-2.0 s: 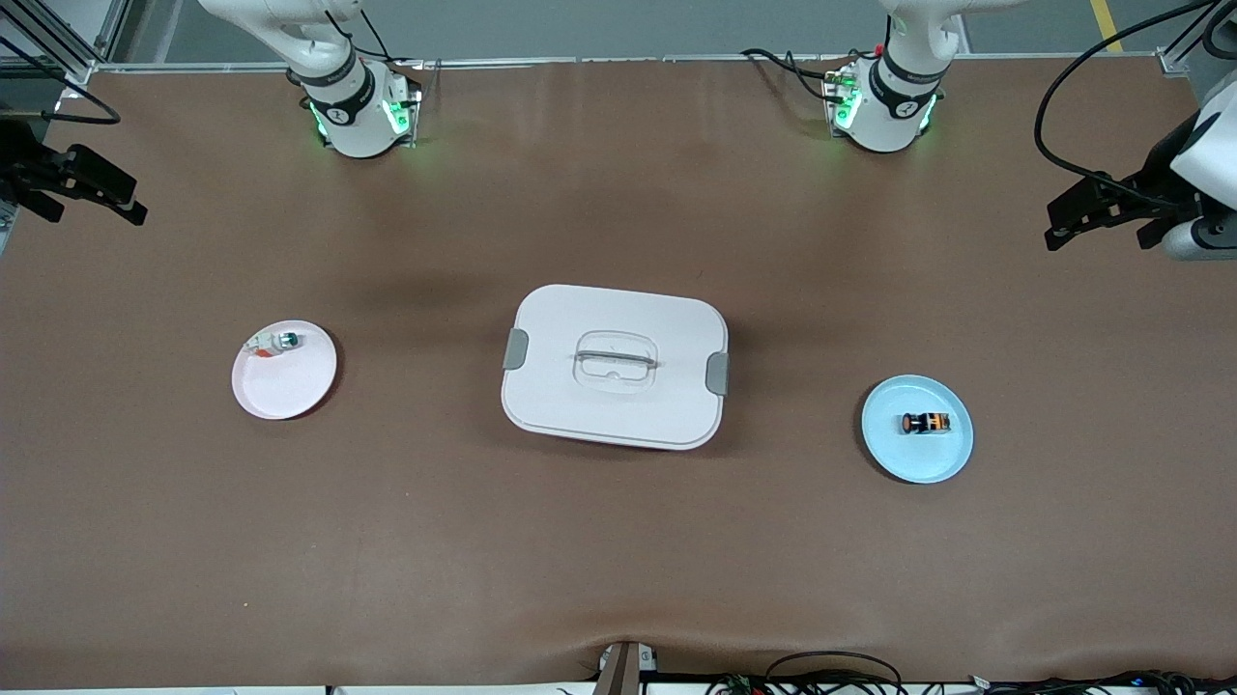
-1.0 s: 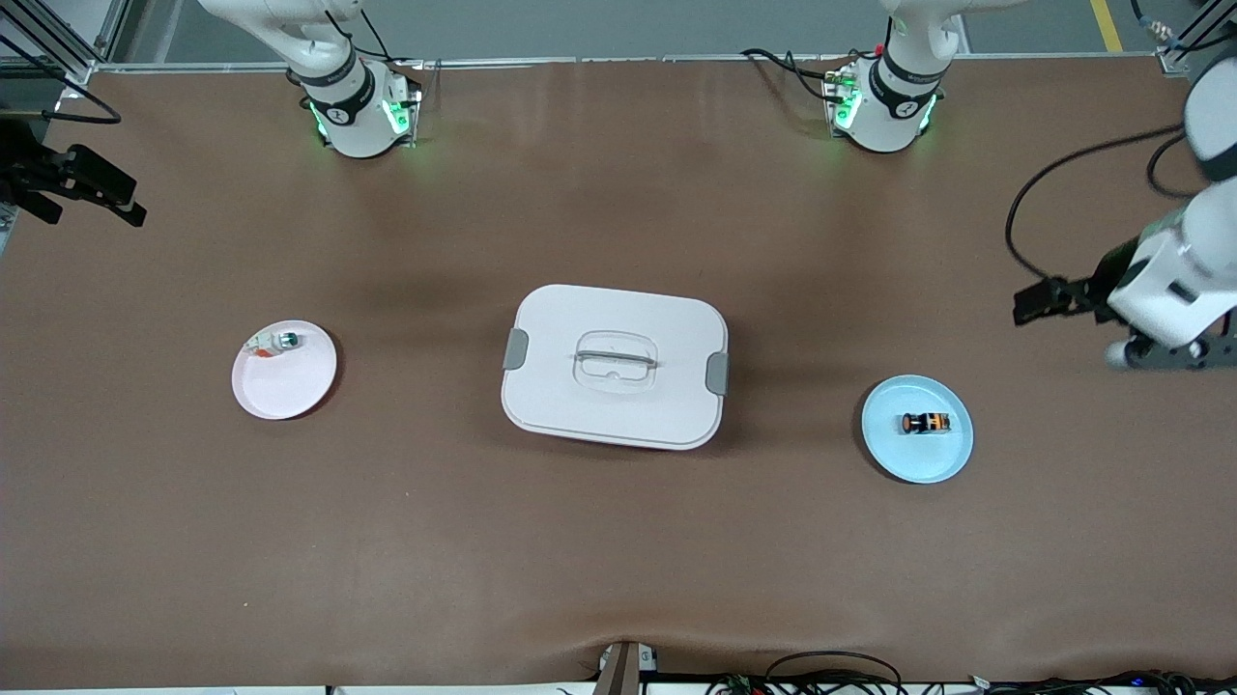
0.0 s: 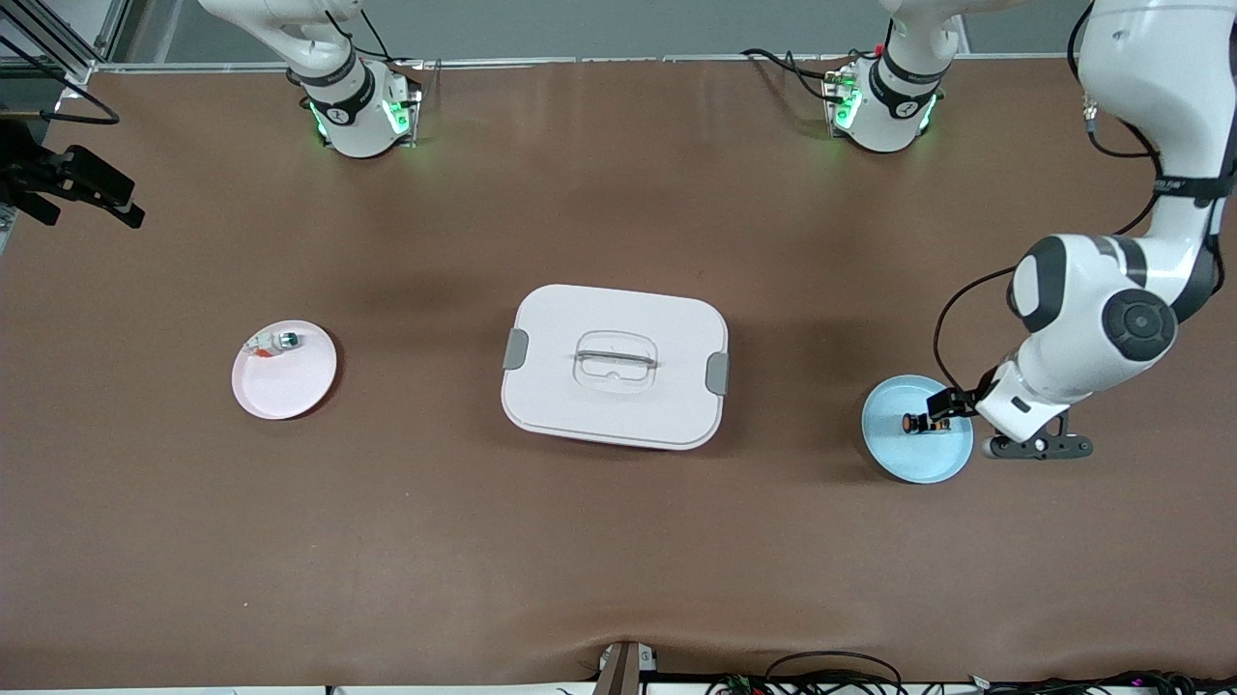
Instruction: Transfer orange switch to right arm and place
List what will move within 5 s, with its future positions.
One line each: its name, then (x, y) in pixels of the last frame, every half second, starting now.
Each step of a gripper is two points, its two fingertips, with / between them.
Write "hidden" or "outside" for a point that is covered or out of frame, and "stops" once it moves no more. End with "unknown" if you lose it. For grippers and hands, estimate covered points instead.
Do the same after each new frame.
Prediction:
orange and black switch: (926, 423) (926, 423) (926, 423) (926, 423) (926, 423) (926, 423) (925, 419) (916, 402) (871, 377) (768, 344) (664, 311)
robot's left gripper: (937, 418)/(994, 418) (915, 431)/(967, 431) (911, 430)/(961, 429) (909, 428)/(959, 428) (904, 426)/(954, 425) (907, 424)/(945, 424) (909, 421)/(948, 421) (902, 404)/(943, 405) (865, 382)/(906, 376) (771, 347)/(811, 329) (651, 302)/(690, 277)
robot's right gripper: (59, 219)/(137, 221) (63, 219)/(141, 221) (73, 218)/(148, 220) (78, 217)/(152, 218) (81, 212)/(155, 214) (83, 212)/(156, 213) (85, 211)/(158, 212) (84, 211)/(157, 212) (84, 212)/(157, 213) (68, 214)/(147, 217) (56, 213)/(138, 216)

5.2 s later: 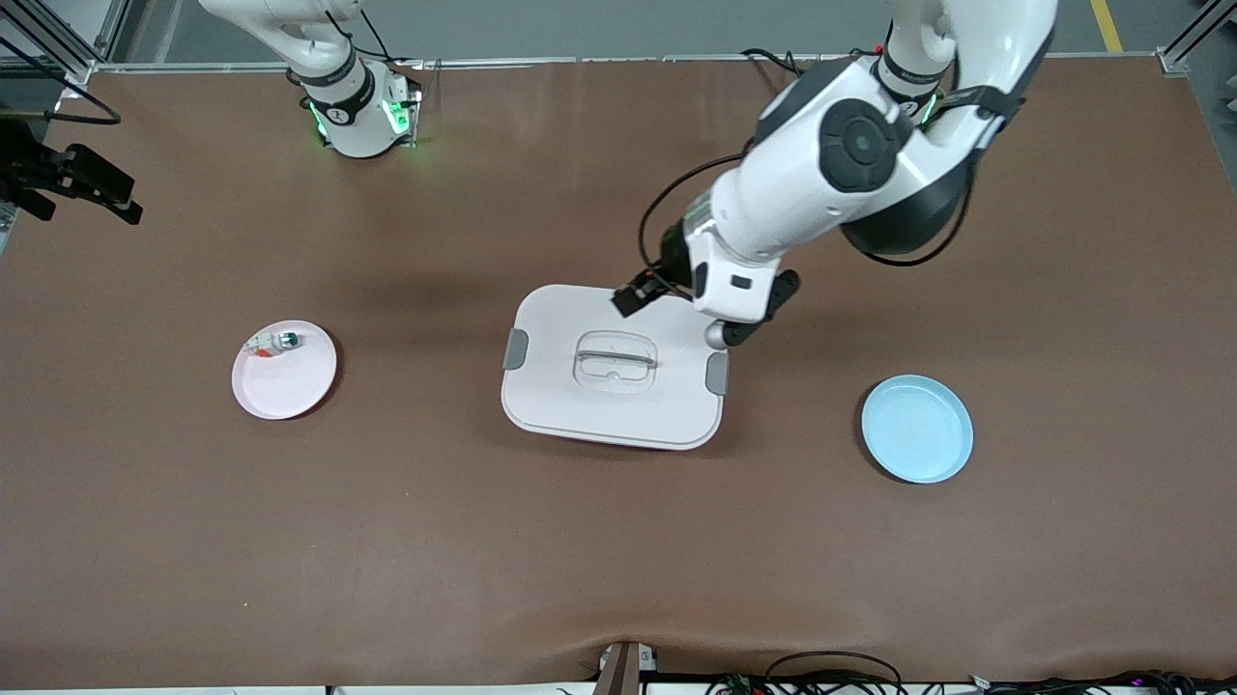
orange and black switch: (632, 301) (598, 300) (563, 298) (544, 298) stops
robot's left gripper: (618, 304)/(654, 276) (543, 301)/(569, 265) (533, 301)/(555, 263) (534, 303)/(554, 265) stops
robot's right gripper: (55, 214)/(136, 218) (123, 277)/(192, 280) (175, 288)/(233, 288) (283, 257)/(316, 243) (416, 247)/(440, 226) (470, 259)/(494, 239) (494, 269)/(518, 253) (522, 278)/(551, 262) (535, 276)/(565, 259) (541, 280)/(573, 264) (555, 282)/(580, 270)

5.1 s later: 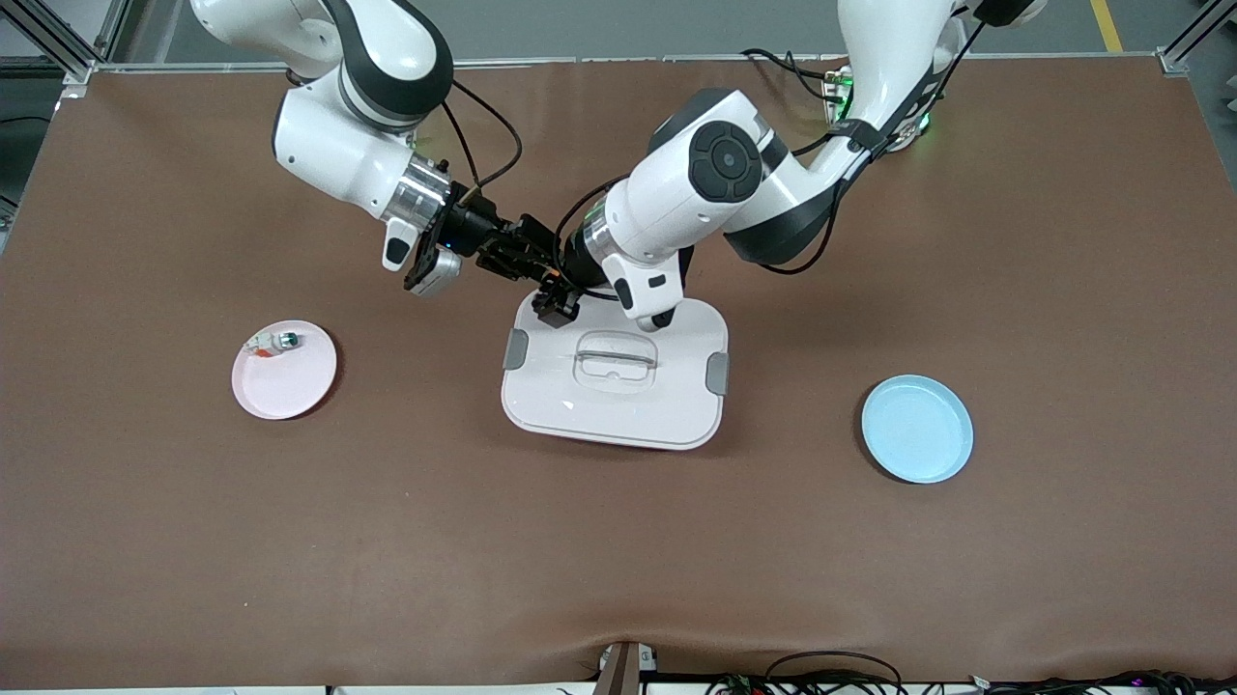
orange and black switch: (553, 299) (553, 299) (553, 299) (528, 315) (453, 335) (371, 353) (322, 359) (299, 367) (297, 376) stops
robot's left gripper: (541, 310)/(558, 268) (541, 310)/(558, 268) (540, 318)/(563, 262) (617, 345)/(642, 288) (742, 365)/(790, 320) (877, 375)/(939, 337) (956, 379)/(1026, 347) (998, 378)/(1071, 350) (1002, 376)/(1076, 348) (1017, 364)/(1097, 343) (1064, 313)/(1148, 300)
robot's right gripper: (559, 282)/(580, 271) (565, 282)/(579, 275) (566, 282)/(581, 273) (535, 307)/(554, 293) (440, 336)/(459, 317) (353, 362)/(366, 340) (302, 371)/(309, 349) (276, 379)/(284, 358) (280, 390)/(288, 370) stops

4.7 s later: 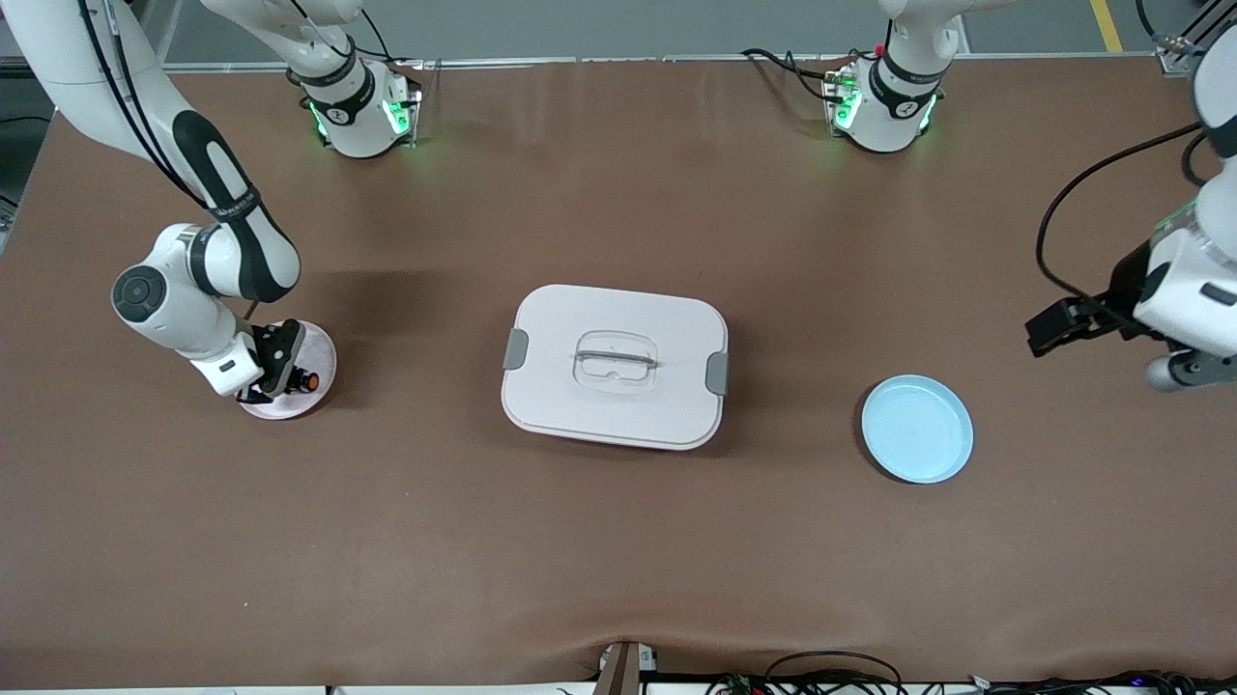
robot's left gripper: (1039, 347)/(1120, 332) (1067, 287)/(1152, 275) (1080, 255)/(1165, 246) stops
robot's right gripper: (282, 391)/(289, 371) (274, 401)/(289, 363) (258, 393)/(276, 345) (232, 355)/(259, 307) (206, 298)/(250, 263) (173, 255)/(228, 235) (143, 242)/(205, 232) (53, 222)/(130, 216) (55, 201)/(131, 199) (69, 210)/(142, 206) (69, 220)/(144, 219)

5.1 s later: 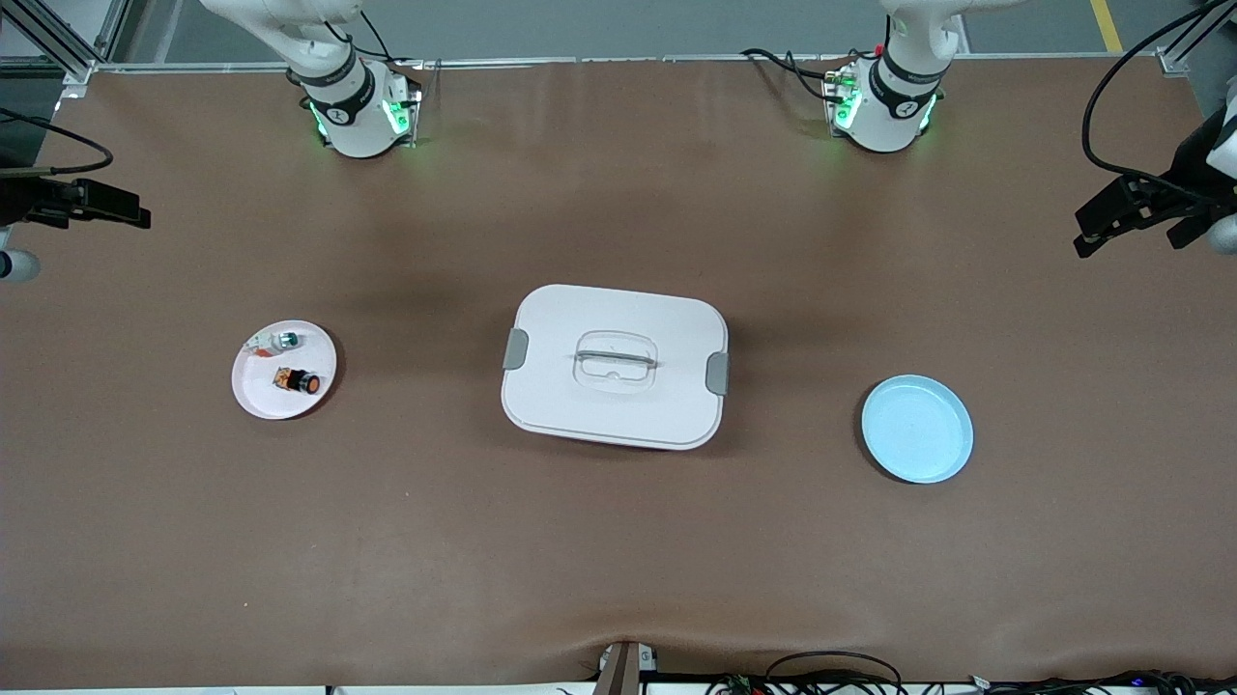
robot's left gripper: (1082, 251)/(1168, 243) (1082, 251)/(1168, 243) (1082, 252)/(1168, 243) (1082, 253)/(1169, 244) (1082, 257)/(1168, 248) (1082, 257)/(1168, 249) (1081, 264)/(1167, 256) (1074, 264)/(1158, 257) (1067, 270)/(1149, 264) stops
robot's right gripper: (70, 220)/(145, 220) (61, 223)/(138, 223) (59, 212)/(137, 213) (60, 208)/(137, 209) (50, 204)/(127, 205) stops

